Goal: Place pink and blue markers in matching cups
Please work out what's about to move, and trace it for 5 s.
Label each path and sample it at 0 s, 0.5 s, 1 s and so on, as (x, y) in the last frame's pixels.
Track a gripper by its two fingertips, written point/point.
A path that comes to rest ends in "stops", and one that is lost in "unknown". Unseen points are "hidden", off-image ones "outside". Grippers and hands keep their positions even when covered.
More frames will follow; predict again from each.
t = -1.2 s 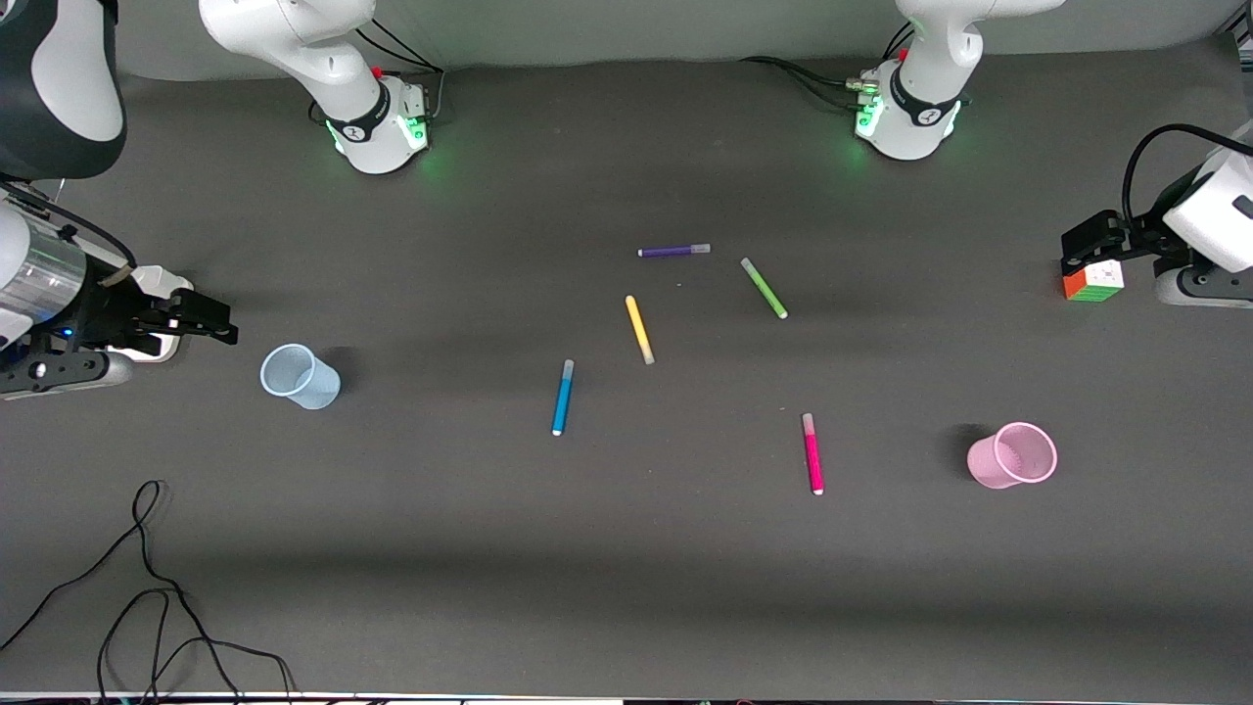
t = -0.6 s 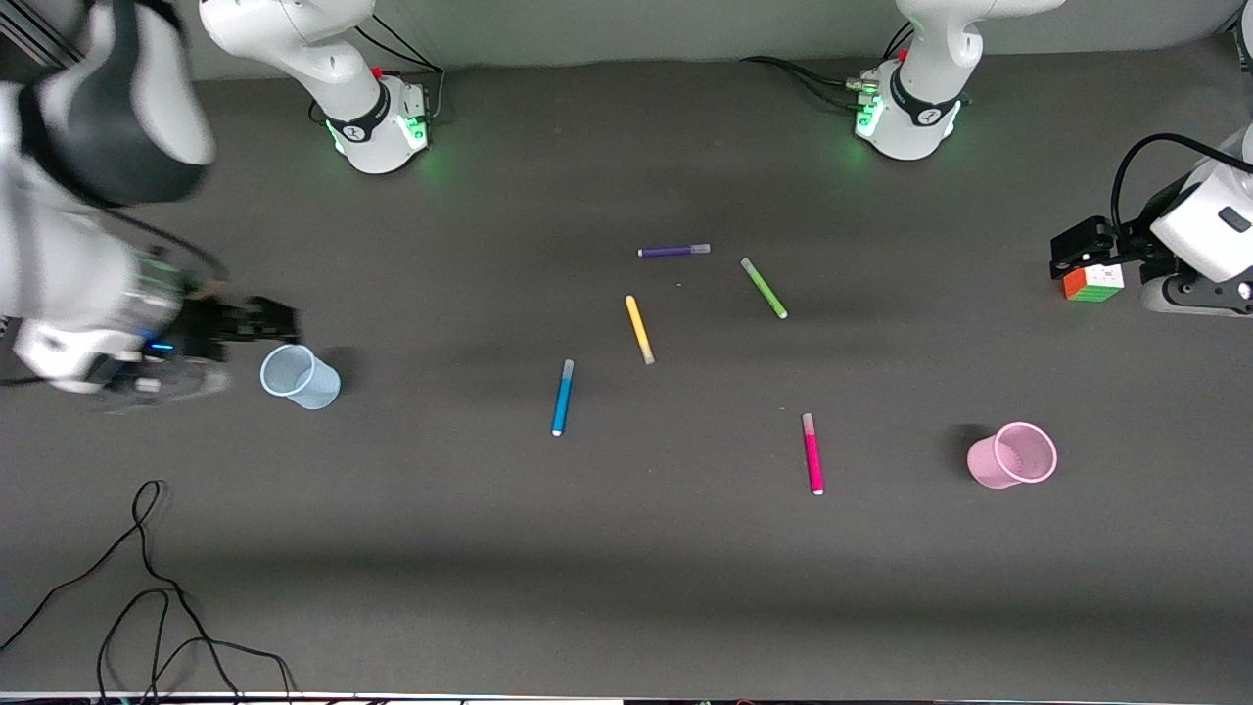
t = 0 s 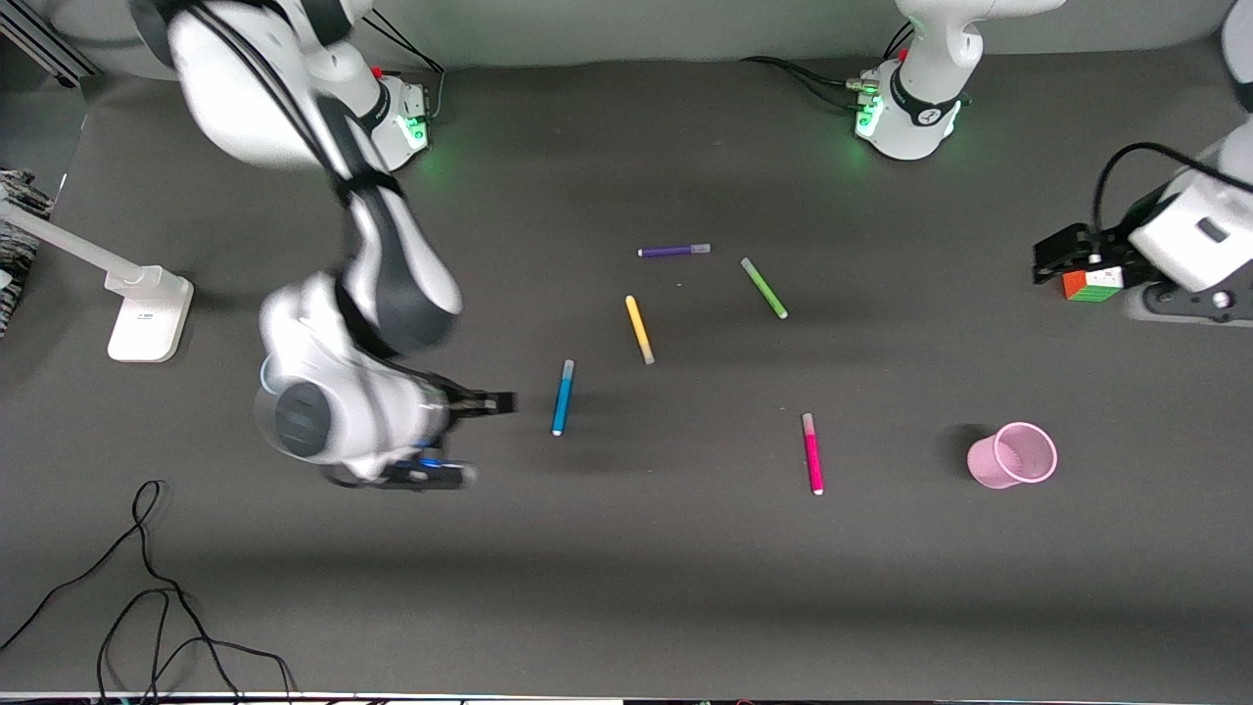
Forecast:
blue marker: (562, 398) (562, 398) (562, 398) (561, 396) (554, 401) (498, 429) (379, 443) (277, 428) (272, 401) (260, 382) (273, 382)
pink marker: (812, 454) (812, 454) (812, 454) (812, 454) (812, 454) (812, 454) hidden hidden hidden (1053, 400) (1041, 420)
robot's left gripper: (1035, 278)/(1116, 283) (881, 326)/(954, 328) (838, 365)/(905, 367) (801, 418)/(858, 420) (784, 434)/(836, 432) (794, 436)/(827, 434) (807, 437)/(817, 437) (853, 423)/(864, 422) (1018, 367)/(1031, 367) (1046, 375)/(1059, 375) (1036, 410)/(1047, 410)
robot's right gripper: (448, 401)/(505, 400) (518, 410)/(567, 409) (524, 413)/(571, 413) (532, 409)/(569, 414) (549, 413)/(558, 414) (510, 440)/(520, 443) (344, 450)/(354, 455) (255, 435)/(265, 439) (252, 398)/(262, 401) stops

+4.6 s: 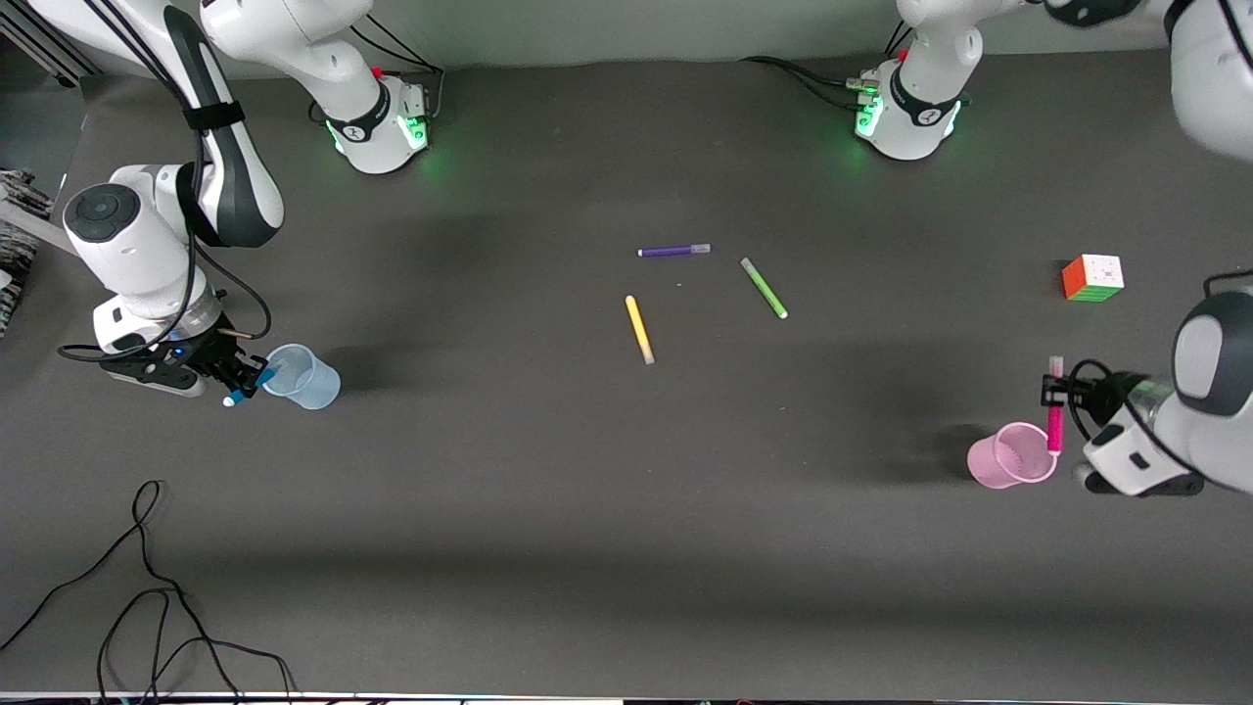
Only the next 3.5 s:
blue marker: (256, 382) (275, 382) (294, 382) stops
pink marker: (1055, 405) (1039, 422) (1024, 439) (1017, 441) (1010, 443) stops
robot's left gripper: (1048, 382)/(1060, 382) (1031, 412)/(1043, 412) (1017, 417)/(1030, 417) (1045, 425)/(1098, 425) (1110, 372)/(1193, 374) (1079, 312)/(1166, 315) (1060, 291)/(1144, 297) (1061, 288)/(1145, 294)
robot's right gripper: (241, 391)/(251, 394) (253, 394)/(263, 396) (257, 392)/(285, 397) (228, 382)/(282, 395) (197, 363)/(255, 379) (127, 321)/(194, 329) (110, 311)/(178, 317) (116, 311)/(185, 317)

